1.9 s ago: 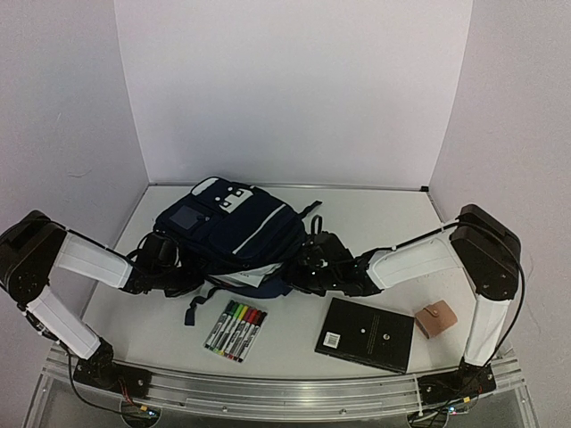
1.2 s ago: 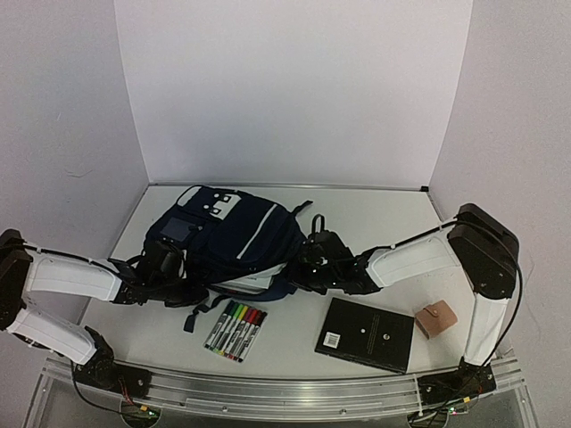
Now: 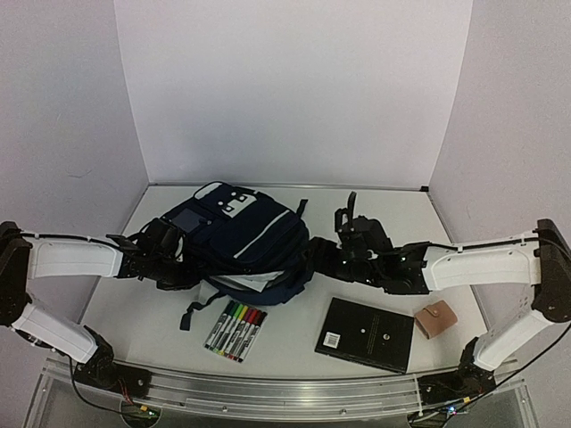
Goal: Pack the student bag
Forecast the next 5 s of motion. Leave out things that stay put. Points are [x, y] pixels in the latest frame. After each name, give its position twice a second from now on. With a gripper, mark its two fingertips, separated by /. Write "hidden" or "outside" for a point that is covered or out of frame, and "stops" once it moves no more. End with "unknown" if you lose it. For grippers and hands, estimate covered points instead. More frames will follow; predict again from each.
navy blue backpack: [236, 242] [235, 241] [233, 240] [231, 239] [229, 240] [228, 241] [228, 241] [228, 241] [228, 239] [223, 235] [223, 229]
left gripper: [203, 280]/[201, 276] [208, 281]/[206, 278] [229, 283]/[227, 279] [250, 285]/[248, 281] [268, 283]/[266, 280] [251, 274]/[247, 264] [209, 274]/[207, 261] [192, 278]/[192, 270] [192, 272]/[191, 268] [182, 263]/[180, 260] [181, 253]/[179, 249]
right gripper: [302, 264]/[304, 247] [272, 259]/[276, 246] [269, 259]/[272, 250] [266, 259]/[268, 253] [272, 260]/[273, 255] [279, 265]/[281, 255] [269, 282]/[272, 266] [258, 289]/[261, 277] [257, 285]/[259, 278] [271, 281]/[273, 276] [264, 285]/[270, 271]

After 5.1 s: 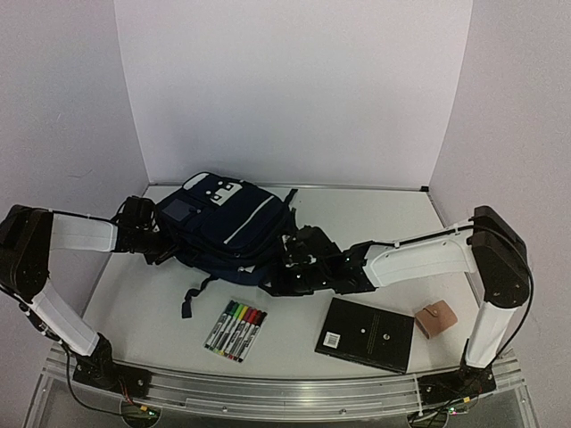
left gripper: [182, 250]/[180, 246] [188, 262]/[188, 250] [196, 263]/[195, 257] [197, 262]/[196, 258] [196, 260]/[194, 257] [195, 259]/[193, 255] [189, 258]/[187, 254] [179, 258]/[177, 255] [190, 261]/[188, 257] [195, 262]/[193, 258] [195, 261]/[194, 258]
right gripper: [260, 287]/[267, 270] [242, 281]/[247, 269] [236, 279]/[240, 271] [233, 278]/[236, 271] [230, 276]/[231, 271] [226, 277]/[228, 272] [232, 279]/[233, 275] [247, 283]/[249, 278] [239, 288]/[243, 276] [233, 286]/[238, 273] [231, 281]/[235, 271]

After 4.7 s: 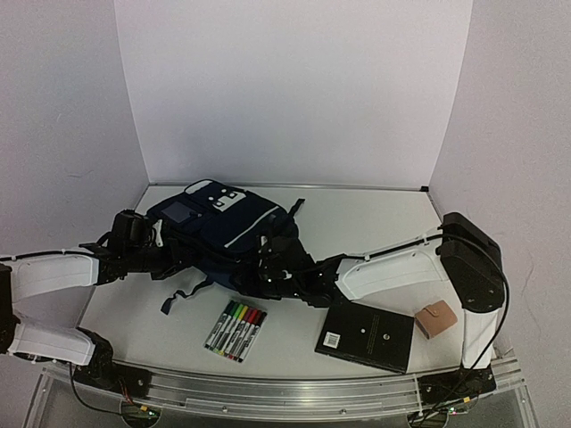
navy blue backpack: [223, 235] [223, 235] [223, 234] [222, 234] [220, 236] [223, 237] [228, 237] [228, 239] [230, 242] [234, 245] [241, 247]
left gripper: [195, 261]/[194, 258] [195, 261]/[194, 258] [195, 261]/[194, 258] [192, 262]/[190, 259] [187, 263]/[185, 260] [197, 260]/[199, 251] [219, 262]/[227, 247] [246, 301]/[266, 287] [254, 296]/[267, 281] [250, 299]/[263, 284] [241, 297]/[254, 281]
right gripper: [231, 282]/[236, 270] [231, 280]/[234, 272] [229, 276]/[231, 271] [243, 277]/[244, 273] [257, 279]/[258, 275] [265, 282]/[266, 277] [270, 284]/[271, 279] [273, 284]/[274, 280] [275, 284]/[276, 279] [295, 276]/[296, 271] [317, 267]/[317, 263]

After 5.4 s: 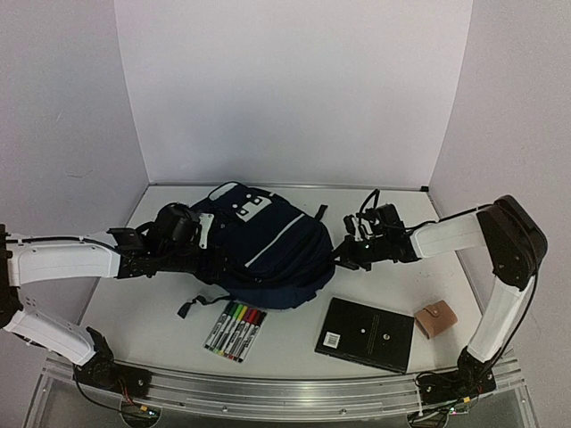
navy blue backpack: [257, 246] [255, 247] [268, 244] [285, 244] [305, 250] [303, 247] [301, 246] [293, 244] [288, 242] [283, 241] [278, 239]
left gripper: [220, 280]/[227, 261] [198, 286]/[202, 267] [216, 268]/[216, 258] [228, 246]/[223, 238] [230, 220]/[216, 204] [224, 271]/[231, 244] [226, 260]/[224, 255] [214, 252]/[212, 249] [210, 252]/[208, 248] [205, 252]/[204, 248] [201, 250]/[199, 246]
right gripper: [332, 259]/[332, 256] [331, 265]/[331, 261] [326, 269]/[327, 265] [313, 280]/[314, 275] [288, 301]/[289, 296] [273, 296]/[274, 291] [280, 294]/[281, 290] [301, 294]/[302, 290] [310, 289]/[311, 285] [319, 284]/[320, 280] [330, 276]/[331, 273]

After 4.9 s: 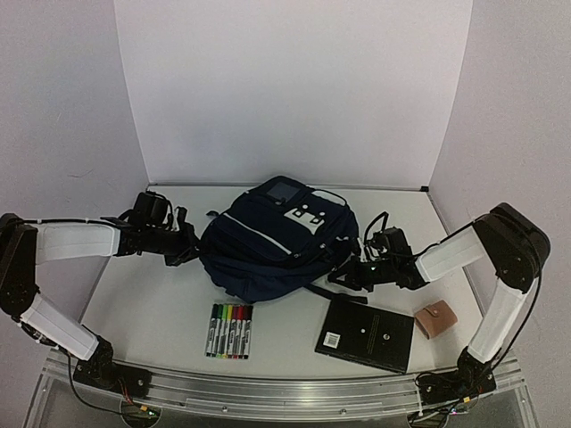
left gripper: [202, 251]/[200, 248] [198, 240]/[196, 234] [186, 256]/[191, 233] [185, 263]/[191, 240] [190, 264]/[192, 248] [195, 264]/[193, 256] [198, 265]/[196, 260] [201, 265]/[199, 261] [203, 262]/[202, 253] [202, 254]/[203, 238] [209, 265]/[212, 247]
right gripper: [327, 280]/[328, 276] [345, 253]/[345, 248] [328, 260]/[328, 251] [317, 264]/[317, 254] [313, 262]/[313, 254] [309, 260]/[309, 253] [288, 267]/[289, 262] [261, 278]/[262, 273] [243, 280]/[244, 274] [235, 278]/[237, 269] [259, 260]/[262, 246]

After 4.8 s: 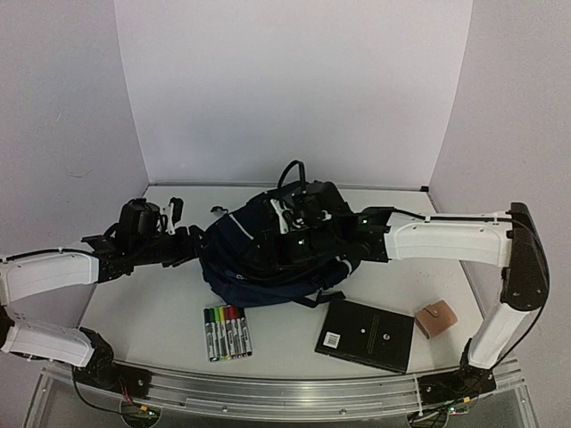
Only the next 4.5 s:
left gripper: [201, 255]/[203, 234] [218, 277]/[221, 262] [228, 279]/[230, 270] [229, 277]/[229, 273] [229, 261]/[229, 257] [228, 259]/[228, 255] [228, 258]/[228, 254] [227, 253]/[227, 250] [220, 246]/[220, 243] [203, 233]/[202, 229]
right gripper: [244, 263]/[249, 247] [276, 256]/[277, 244] [276, 256]/[277, 247] [277, 257]/[277, 249] [261, 267]/[262, 257] [252, 271]/[251, 259] [246, 270]/[244, 260] [245, 269]/[244, 264] [252, 273]/[251, 268] [270, 273]/[269, 268]

